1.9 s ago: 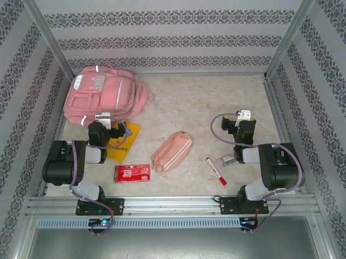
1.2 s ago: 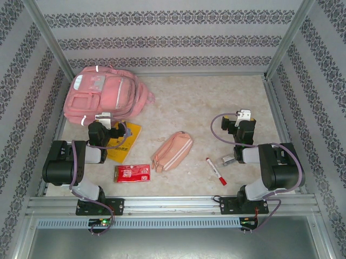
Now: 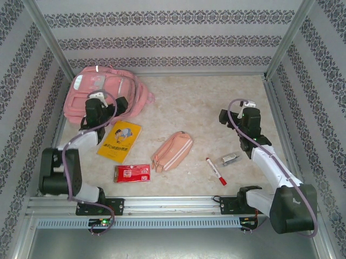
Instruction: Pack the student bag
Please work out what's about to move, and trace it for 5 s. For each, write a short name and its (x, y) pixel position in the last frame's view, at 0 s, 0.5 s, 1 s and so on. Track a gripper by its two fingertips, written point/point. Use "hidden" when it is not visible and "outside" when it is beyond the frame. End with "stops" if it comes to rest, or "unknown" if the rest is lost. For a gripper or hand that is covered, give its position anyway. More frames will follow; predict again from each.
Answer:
pink backpack: (105, 96) (105, 96) (114, 96) (123, 96) (133, 97) (144, 98) (150, 97) (162, 97) (175, 98) (184, 100) (186, 101)
yellow book: (120, 141) (120, 141) (123, 143) (127, 145) (129, 147) stops
robot's left gripper: (109, 105)/(124, 99) (122, 93)/(139, 92) (129, 99)/(129, 99) (141, 100)/(141, 100) (171, 110)/(172, 111) (132, 102)/(145, 100) (120, 126)/(131, 121) (129, 120)/(140, 115) (138, 111)/(149, 107) (149, 100)/(161, 97) (148, 111)/(161, 107)
robot's right gripper: (224, 111)/(241, 116) (216, 118)/(228, 122) (212, 120)/(222, 123) (211, 114)/(221, 117) (203, 108)/(212, 113) (178, 105)/(187, 111) (181, 108)/(183, 109) (185, 115)/(186, 116) (173, 123)/(174, 124) (170, 128)/(177, 131) (213, 113)/(221, 117)

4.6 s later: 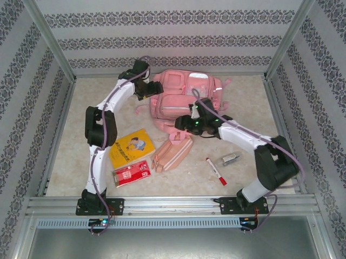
pink backpack: (185, 100) (186, 101) (186, 101) (193, 100) (195, 100) (196, 100) (198, 100) (198, 100) (198, 99) (200, 100) (201, 100)
robot's left gripper: (148, 97)/(160, 93) (151, 122)/(164, 119) (152, 130)/(165, 124) (154, 112)/(166, 107) (147, 111)/(159, 105) (149, 121)/(161, 115) (152, 119)/(162, 113) (152, 119)/(162, 113) (153, 115)/(163, 109) (154, 112)/(165, 107) (155, 113)/(164, 107)
robot's right gripper: (176, 125)/(184, 128) (216, 110)/(224, 115) (209, 112)/(213, 116) (194, 121)/(196, 123) (193, 123)/(199, 126) (203, 128)/(210, 130) (201, 127)/(208, 129) (201, 127)/(203, 127) (201, 126)/(201, 126) (198, 127)/(198, 127) (187, 129)/(187, 129)

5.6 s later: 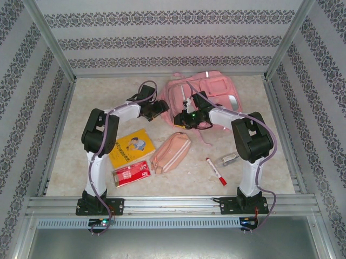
pink backpack: (202, 100) (202, 101) (202, 101) (202, 101) (202, 101) (203, 101) (203, 101) (205, 102) (206, 103) (208, 104) (208, 105)
robot's left gripper: (157, 116)/(166, 110) (165, 121)/(175, 120) (171, 130)/(178, 131) (172, 128)/(178, 129) (177, 127)/(177, 127) (177, 127)/(177, 127) (175, 124)/(175, 124) (166, 116)/(166, 116) (177, 121)/(177, 121) (173, 122)/(173, 122) (167, 119)/(167, 119)
robot's right gripper: (173, 124)/(176, 126) (189, 122)/(194, 123) (193, 120)/(199, 120) (193, 121)/(199, 120) (193, 121)/(199, 120) (190, 133)/(193, 124) (190, 124)/(191, 124) (199, 125)/(200, 121) (187, 124)/(190, 114) (185, 123)/(185, 123) (191, 127)/(192, 122)

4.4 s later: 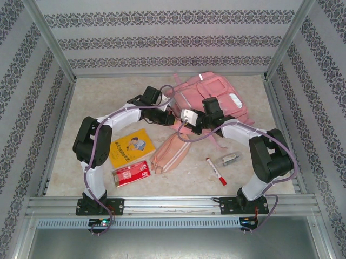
pink backpack: (208, 104) (208, 105) (209, 107) (209, 107) (203, 107) (206, 109) (206, 112) (205, 113) (208, 121) stops
peach pencil case: (171, 153) (172, 155) (173, 157) (173, 158) (173, 158) (176, 164) (177, 166) stops
robot's left gripper: (175, 122)/(175, 122) (166, 120)/(166, 120) (176, 123)/(176, 123) (175, 120)/(175, 120) (159, 110)/(159, 110) (172, 118)/(172, 118) (173, 116)/(173, 116) (163, 111)/(163, 111) (173, 119)/(173, 119) (177, 117)/(177, 117) (171, 115)/(171, 115)
robot's right gripper: (185, 123)/(185, 123) (191, 125)/(191, 123) (184, 128)/(187, 117) (184, 126)/(184, 126) (191, 127)/(191, 122) (179, 125)/(183, 114) (182, 123)/(183, 123) (190, 128)/(190, 128) (180, 129)/(186, 117) (184, 139)/(191, 131) (192, 138)/(192, 137)

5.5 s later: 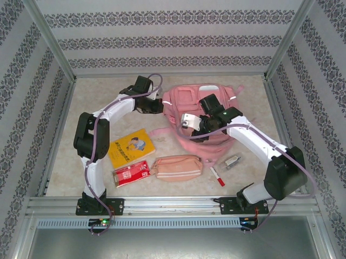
pink backpack: (201, 120) (195, 120) (194, 120) (194, 120) (194, 120) (195, 118) (195, 112) (188, 106) (183, 107) (182, 106) (181, 106)
robot's left gripper: (162, 110)/(162, 110) (159, 112)/(166, 114) (177, 117)/(183, 124) (185, 123)/(188, 132) (188, 127)/(189, 139) (189, 130)/(189, 135) (192, 112)/(192, 112) (183, 89)/(183, 89) (178, 102)/(179, 103) (160, 104)/(167, 108) (111, 142)/(119, 137)
robot's right gripper: (191, 137)/(193, 129) (208, 119)/(224, 119) (210, 133)/(220, 137) (214, 148)/(225, 153) (214, 148)/(226, 153) (213, 146)/(223, 151) (205, 141)/(215, 145) (203, 138)/(210, 141) (206, 130)/(215, 133) (177, 143)/(186, 143) (151, 145)/(158, 149)

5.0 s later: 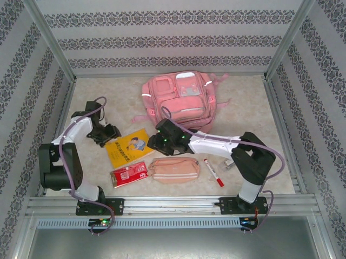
yellow book: (130, 148) (130, 148) (128, 146) (129, 143) (128, 143) (127, 144) (128, 142) (129, 141) (129, 137) (124, 124) (120, 105)
robot's left gripper: (111, 143)/(119, 138) (111, 147)/(118, 142) (111, 148)/(119, 143) (113, 155)/(121, 150) (115, 143)/(124, 138) (115, 151)/(125, 145) (114, 155)/(123, 148) (119, 156)/(127, 149) (122, 144)/(127, 138) (118, 130)/(120, 129) (125, 105)/(126, 103)
robot's right gripper: (150, 145)/(158, 149) (146, 147)/(153, 152) (141, 138)/(145, 140) (145, 123)/(153, 127) (139, 138)/(147, 141) (141, 137)/(145, 137) (139, 132)/(142, 132) (139, 131)/(140, 131) (137, 129)/(137, 130) (135, 134)/(141, 136) (148, 119)/(156, 128)

